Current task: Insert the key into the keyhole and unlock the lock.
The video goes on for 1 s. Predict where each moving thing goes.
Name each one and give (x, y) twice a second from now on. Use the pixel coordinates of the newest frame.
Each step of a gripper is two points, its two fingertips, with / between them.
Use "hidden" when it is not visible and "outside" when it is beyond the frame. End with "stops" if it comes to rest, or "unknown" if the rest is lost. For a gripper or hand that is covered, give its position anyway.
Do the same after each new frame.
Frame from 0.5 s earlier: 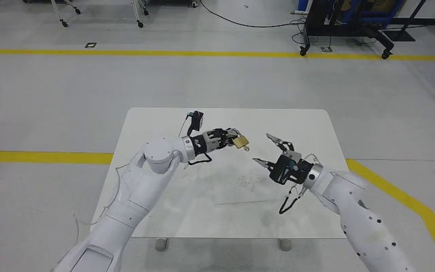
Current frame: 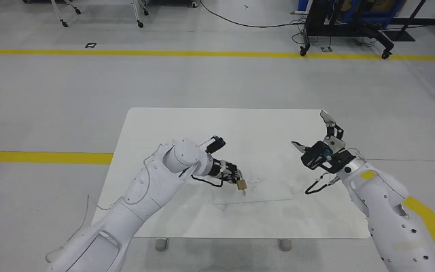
robot's left gripper: (242, 175)/(242, 175) (234, 179)/(245, 173) (231, 145)/(246, 125)

